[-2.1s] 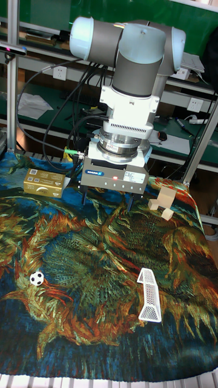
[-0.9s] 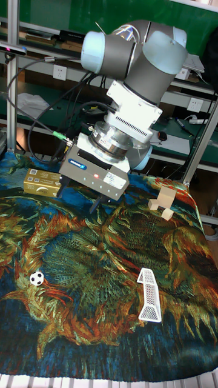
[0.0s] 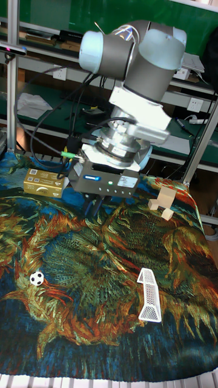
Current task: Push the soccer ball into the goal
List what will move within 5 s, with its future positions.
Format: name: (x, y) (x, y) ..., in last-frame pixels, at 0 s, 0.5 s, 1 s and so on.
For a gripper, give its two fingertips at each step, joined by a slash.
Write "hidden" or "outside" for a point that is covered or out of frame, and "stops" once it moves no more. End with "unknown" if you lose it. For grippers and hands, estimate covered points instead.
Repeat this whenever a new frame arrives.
robot gripper: (85, 216)/(94, 216) (102, 219)/(106, 219) (120, 220)/(124, 221) (138, 220)/(142, 221) (131, 217)/(135, 218) (124, 214)/(129, 215) (118, 210)/(122, 212) (113, 213)/(117, 215) (112, 215)/(116, 217) (102, 224)/(106, 226) (91, 231)/(95, 232)

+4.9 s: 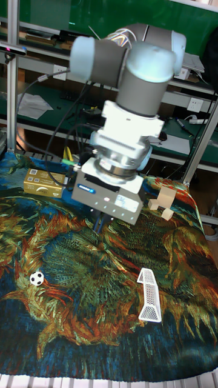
robot gripper: (94, 232)/(98, 233) (76, 227)/(80, 229) (58, 223)/(63, 224) (35, 217)/(40, 218) (12, 217)/(17, 218) (7, 226)/(12, 226) (13, 239)/(18, 239) (12, 241)/(17, 241) (12, 239)/(16, 239) (11, 237)/(16, 238) (16, 241)/(21, 242)

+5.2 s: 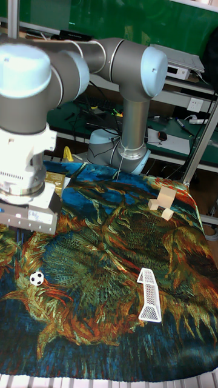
robot gripper: (18, 242)/(22, 243) (16, 258)/(20, 259) (13, 271)/(18, 272) (12, 277)/(17, 277) (17, 276)/(21, 277) (21, 275)/(25, 276) (23, 276)/(27, 277) (23, 278)/(27, 279) (24, 278)/(28, 279) (25, 279)/(29, 280) (24, 276)/(28, 277)

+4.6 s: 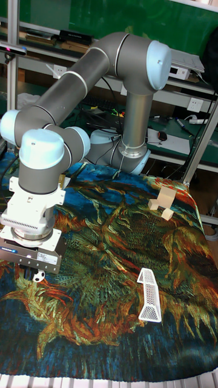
black and white soccer ball: (38, 275) (38, 276) (38, 276) (38, 276) (38, 276) (38, 276) (38, 276) (38, 276) (38, 276) (37, 278) (36, 283)
robot gripper: (26, 279)/(30, 280) (23, 276)/(27, 277) (23, 273)/(27, 274) (22, 272)/(27, 273) (20, 272)/(24, 273) (17, 273)/(21, 274) (16, 268)/(21, 269) (17, 267)/(21, 268) (19, 268)/(23, 269) (20, 270)/(24, 272) (22, 273)/(26, 274)

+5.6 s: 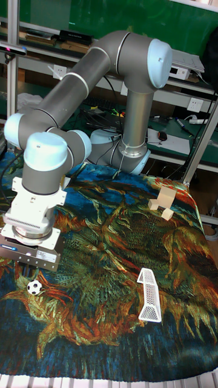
black and white soccer ball: (35, 288) (36, 288) (37, 288) (38, 287) (44, 290) (46, 294) (48, 298) (48, 299) (49, 299) (55, 300) (59, 300)
robot gripper: (24, 276)/(28, 277) (24, 279)/(28, 280) (24, 283)/(28, 284) (24, 286)/(28, 287) (30, 287)/(34, 288) (34, 289)/(38, 290) (39, 291)/(43, 292) (32, 294)/(36, 295) (27, 296)/(31, 297) (36, 301)/(40, 302) (43, 304)/(47, 305)

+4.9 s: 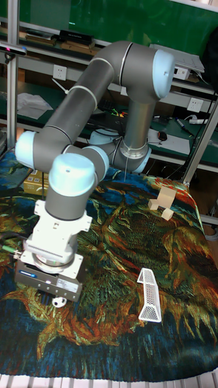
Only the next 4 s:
black and white soccer ball: (59, 300) (67, 302) (74, 305) (81, 309) (88, 312) stops
robot gripper: (43, 304)/(47, 305) (51, 304)/(55, 305) (59, 306)/(63, 307) (64, 311)/(68, 312) (69, 315)/(73, 316) (69, 318)/(73, 319) (69, 321)/(73, 322) (69, 318)/(73, 320) (68, 307)/(72, 309)

